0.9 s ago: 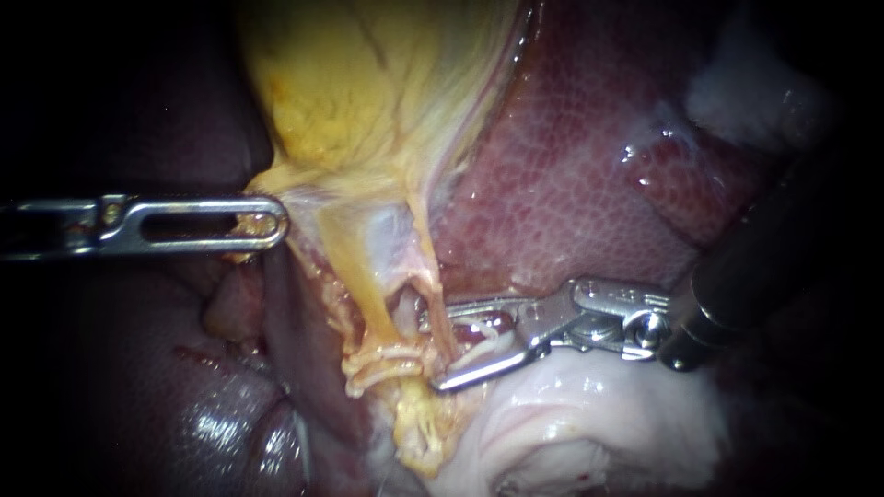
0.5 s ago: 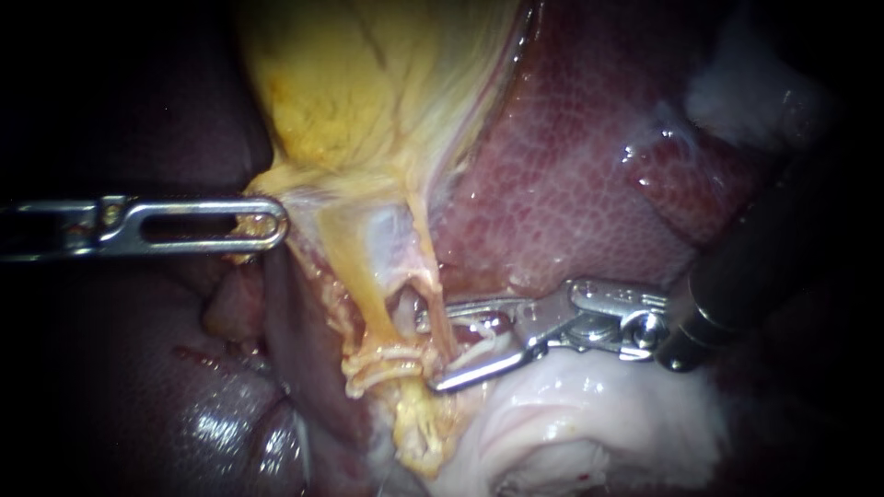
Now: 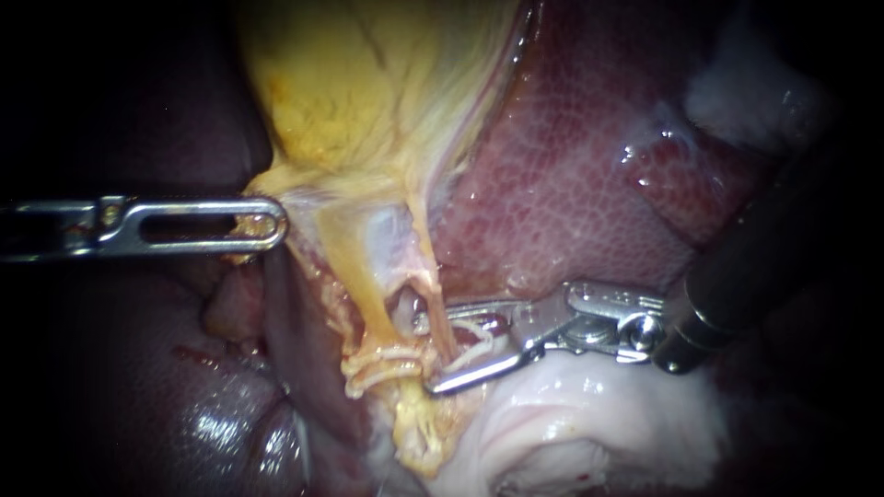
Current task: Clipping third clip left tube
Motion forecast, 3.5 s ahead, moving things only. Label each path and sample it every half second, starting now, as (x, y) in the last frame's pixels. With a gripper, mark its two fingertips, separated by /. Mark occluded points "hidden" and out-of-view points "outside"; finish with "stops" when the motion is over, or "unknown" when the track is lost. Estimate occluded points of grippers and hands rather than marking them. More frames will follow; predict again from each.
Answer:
white surgical clip: (460, 345) (519, 308) (511, 324) (468, 331) (424, 338) (404, 343) (384, 348) (363, 353)
right gripper: (414, 320)/(427, 388) (477, 284)/(488, 351) (467, 300)/(482, 371) (428, 304)/(434, 377) (389, 308)/(387, 382) (365, 315)/(368, 387) (341, 322)/(349, 392) (316, 329)/(330, 396)

